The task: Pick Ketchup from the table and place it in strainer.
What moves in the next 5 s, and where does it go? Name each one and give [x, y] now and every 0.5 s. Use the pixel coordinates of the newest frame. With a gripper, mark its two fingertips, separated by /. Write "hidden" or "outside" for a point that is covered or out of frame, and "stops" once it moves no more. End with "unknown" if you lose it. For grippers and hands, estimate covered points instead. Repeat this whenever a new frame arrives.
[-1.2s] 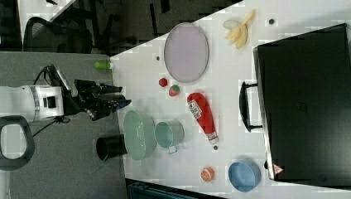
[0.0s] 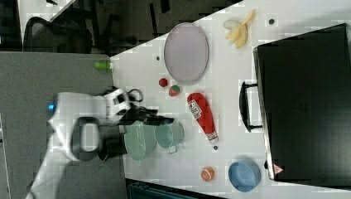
red ketchup bottle: [202, 116] [202, 116] [202, 116] [201, 116] [195, 112] [159, 112] [120, 113] [117, 131] [124, 137] [138, 135] [140, 135]
black robot gripper: [158, 112]/[174, 120] [172, 111]/[188, 117] [187, 111]/[202, 114] [198, 113]/[212, 115] [196, 110]/[207, 111] [160, 109]/[171, 110] [122, 111]/[133, 112] [119, 130]/[129, 131] [123, 136]/[132, 138] [132, 134]/[140, 136] [108, 121]/[118, 131]

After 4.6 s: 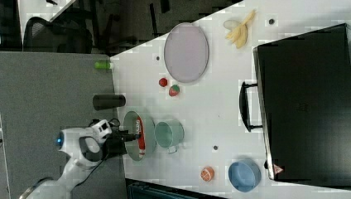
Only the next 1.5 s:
black robot gripper: [133, 134]/[141, 136] [104, 120]/[115, 130] [100, 109]/[112, 129] [131, 104]/[143, 134]

